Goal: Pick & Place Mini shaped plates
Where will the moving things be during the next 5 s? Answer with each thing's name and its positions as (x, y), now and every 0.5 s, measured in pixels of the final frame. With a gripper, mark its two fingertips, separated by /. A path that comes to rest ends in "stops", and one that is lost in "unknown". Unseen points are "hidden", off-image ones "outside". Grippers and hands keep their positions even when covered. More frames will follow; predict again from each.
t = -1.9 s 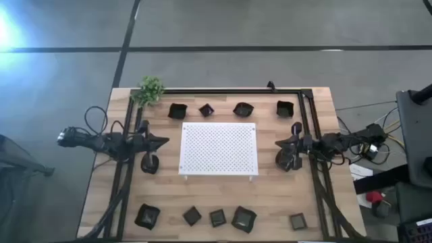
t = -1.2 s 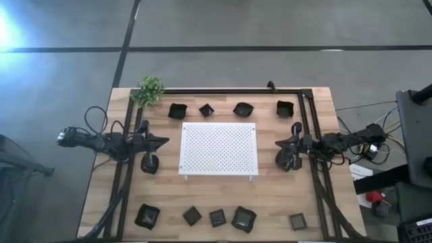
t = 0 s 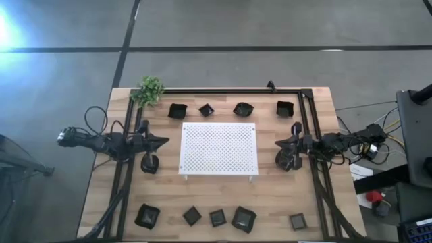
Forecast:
robot's right gripper: (275, 143)/(275, 143) (275, 143)/(275, 143) (282, 139)/(282, 139) (290, 121)/(290, 120) (291, 102)/(291, 102) (282, 97)/(282, 97) (284, 99)/(284, 99) (280, 103)/(281, 103) (275, 105)/(279, 104) stops

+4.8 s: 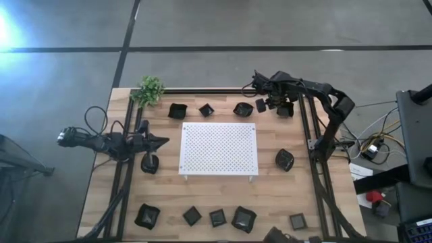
black wavy mini bowl: (285, 109) (284, 109) (284, 109) (283, 109) (283, 109) (282, 107) (279, 103) (269, 100) (255, 112) (245, 131) (242, 136)
robot's right gripper: (275, 108)/(278, 107) (276, 109)/(279, 108) (276, 110)/(279, 109) (271, 109)/(274, 109) (274, 110)/(276, 110) (275, 112)/(276, 112) (276, 106)/(276, 106) (270, 100)/(270, 100) (256, 117)/(256, 117) (252, 142)/(252, 142) (250, 144)/(250, 144)

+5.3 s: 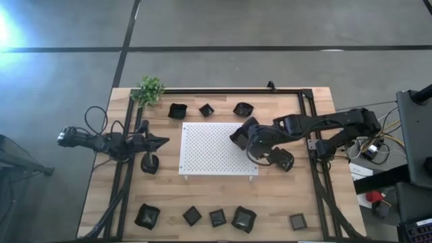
robot's left gripper: (170, 141)/(170, 141) (170, 141)/(170, 141) (170, 141)/(170, 141) (170, 141)/(170, 141) (170, 141)/(170, 141) (170, 141)/(170, 141) (169, 140)/(169, 140) (166, 135)/(166, 135) (167, 136)/(167, 136) (161, 146)/(161, 146) (161, 152)/(161, 152)
robot's right gripper: (250, 144)/(250, 144) (249, 145)/(248, 145) (248, 145)/(248, 145) (248, 145)/(248, 145) (248, 144)/(247, 143) (247, 144)/(245, 141) (243, 141)/(242, 138) (243, 138)/(242, 135) (250, 133)/(249, 130) stops

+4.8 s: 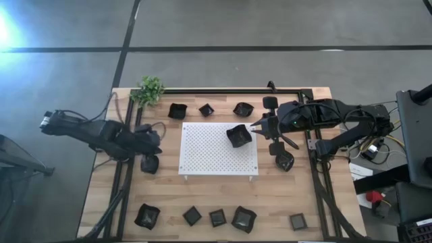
black leaf-shaped mini bowl: (150, 163) (150, 163) (150, 163) (150, 163) (150, 163) (150, 163) (150, 164) (149, 163) (150, 161) hidden (192, 132)
robot's left gripper: (161, 151)/(161, 151) (161, 151)/(162, 154) (159, 157)/(161, 158) (156, 160)/(159, 161) (157, 159)/(160, 160) (157, 164)/(160, 166) (156, 165)/(159, 166) (156, 167)/(156, 167) (154, 161)/(154, 161) (162, 145)/(162, 145) (181, 140)/(181, 140)

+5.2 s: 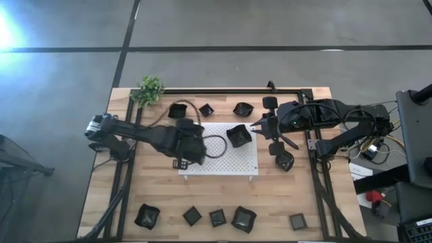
black leaf-shaped mini bowl: (192, 132) (199, 134) stops
robot's left gripper: (188, 141)/(188, 141) (195, 142)/(195, 142) (195, 142)/(195, 142) (196, 142)/(196, 143) (198, 140)/(198, 143) (201, 142)/(200, 145) (190, 168)/(190, 171) (187, 194)/(188, 197) (186, 206)/(187, 209) stops

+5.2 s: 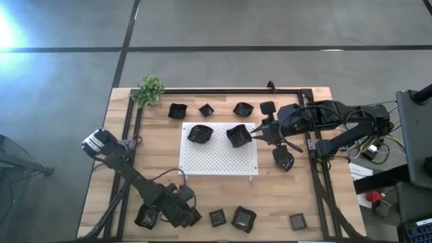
black square mini plate: (192, 216) (192, 217) (192, 217) (192, 217) (193, 220) (194, 214) (203, 191) (213, 161) (216, 161) stops
robot's left gripper: (188, 207)/(189, 209) (190, 209)/(191, 212) (189, 211)/(190, 214) (189, 211)/(191, 214) (190, 215)/(190, 216) (192, 212)/(192, 212) (200, 180)/(200, 180) (210, 156)/(210, 156) (214, 155)/(214, 155) (215, 153)/(216, 154) (216, 145)/(217, 147)

